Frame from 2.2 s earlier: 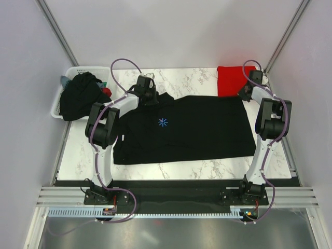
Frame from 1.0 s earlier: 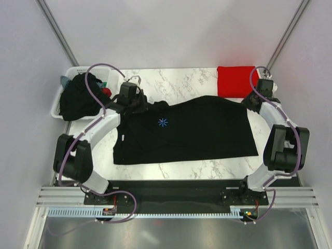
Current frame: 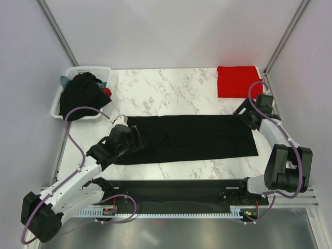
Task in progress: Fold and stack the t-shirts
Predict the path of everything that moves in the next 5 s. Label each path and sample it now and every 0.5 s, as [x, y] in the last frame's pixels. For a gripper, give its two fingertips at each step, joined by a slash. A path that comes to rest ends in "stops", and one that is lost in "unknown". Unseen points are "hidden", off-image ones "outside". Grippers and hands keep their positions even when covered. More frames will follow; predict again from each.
black t-shirt with blue star print: [184, 139] [185, 135] [179, 132] [177, 139] [179, 135] [183, 124] [184, 122] [184, 122] [184, 122] [184, 122] [182, 124]
robot's left gripper: [134, 146]/[146, 142] [138, 142]/[148, 138] [155, 98]/[165, 94] [140, 94]/[153, 90] [141, 149]/[152, 147] [148, 142]/[157, 141] [149, 143]/[159, 141] [158, 165]/[167, 164] [161, 171]/[169, 169] [166, 170]/[169, 169] [166, 170]/[166, 170]
robot's right gripper: [234, 113]/[245, 123] [213, 118]/[224, 125] [172, 155]/[185, 159] [161, 125]/[177, 126] [163, 107]/[177, 109] [171, 82]/[182, 88] [177, 83]/[189, 89] [209, 141]/[223, 146] [206, 163]/[215, 166] [211, 168]/[213, 169] [210, 171]/[210, 171]

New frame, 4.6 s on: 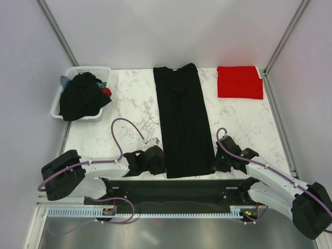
black t-shirt with blue star print: [184, 122] [182, 124] [180, 120] [179, 109] [179, 105] stops
robot's left gripper: [167, 170]/[169, 169] [165, 170]/[165, 170] [157, 165]/[157, 165] [153, 120]/[153, 120] [157, 113]/[157, 113] [150, 101]/[158, 97] [143, 137]/[151, 134] [151, 143]/[158, 142] [153, 141]/[159, 140] stops
robot's right gripper: [211, 168]/[213, 169] [210, 172]/[210, 172] [203, 160]/[203, 160] [201, 120]/[201, 120] [201, 112]/[201, 112] [195, 94]/[207, 98] [185, 118]/[196, 119] [176, 117]/[187, 117] [177, 103]/[187, 102] [174, 102]/[186, 100] [174, 113]/[184, 111]

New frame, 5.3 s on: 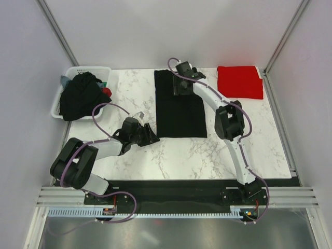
black t-shirt with blue star print: [179, 104] [179, 104] [179, 104] [179, 104] [179, 104] [180, 108] [178, 127] [178, 127] [178, 124] [177, 121] [174, 119]
robot's left gripper: [153, 141]/[159, 139] [153, 140]/[159, 138] [153, 136]/[159, 134] [155, 137]/[160, 135] [157, 135]/[159, 135] [158, 133]/[158, 133] [157, 157]/[157, 157] [154, 143]/[154, 143] [147, 120]/[147, 120] [148, 107]/[148, 107] [140, 106]/[151, 100]
robot's right gripper: [176, 94]/[187, 94] [198, 121]/[214, 122] [202, 137]/[212, 141] [200, 135]/[203, 136] [201, 135]/[202, 136] [204, 140]/[204, 140] [210, 151]/[210, 151] [213, 133]/[213, 133] [203, 110]/[203, 110] [197, 100]/[197, 100] [192, 92]/[204, 97]

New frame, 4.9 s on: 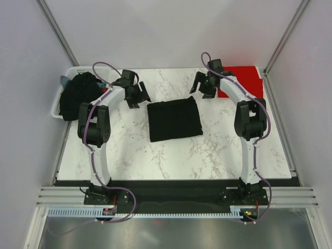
black t-shirt with blue star print: [174, 119] [174, 119] [176, 123] [176, 124] [176, 124] [176, 123] [175, 123] [175, 123] [175, 123] [189, 115] [212, 97]
robot's left gripper: [140, 107]/[151, 101] [164, 116]/[175, 114] [165, 140]/[174, 138] [152, 141]/[163, 139] [159, 113]/[165, 111] [146, 113]/[153, 111] [138, 128]/[150, 125] [140, 155]/[150, 152] [142, 154]/[151, 152] [140, 153]/[148, 151] [136, 154]/[144, 150]
robot's right gripper: [191, 93]/[202, 97] [181, 115]/[181, 115] [196, 136]/[197, 136] [208, 125]/[211, 126] [184, 108]/[186, 109] [199, 107]/[202, 108] [196, 107]/[209, 110] [193, 107]/[203, 110] [194, 108]/[194, 108] [209, 97]/[209, 97] [224, 75]/[224, 75]

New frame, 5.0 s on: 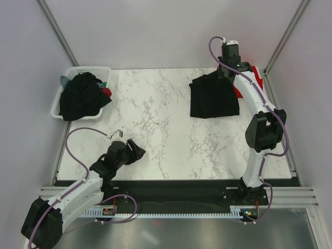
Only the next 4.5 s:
black t-shirt with blue star print: [214, 96] [225, 83] [226, 76] [228, 74] [230, 74] [235, 78] [238, 83] stops
robot's right gripper: [225, 73]/[225, 73] [233, 60]/[233, 60] [235, 51]/[235, 51] [238, 50]/[238, 50] [240, 52]/[240, 52] [253, 54]/[253, 54] [260, 61]/[275, 66] [197, 68]/[214, 71] [180, 144]/[195, 142] [176, 145]/[190, 143]

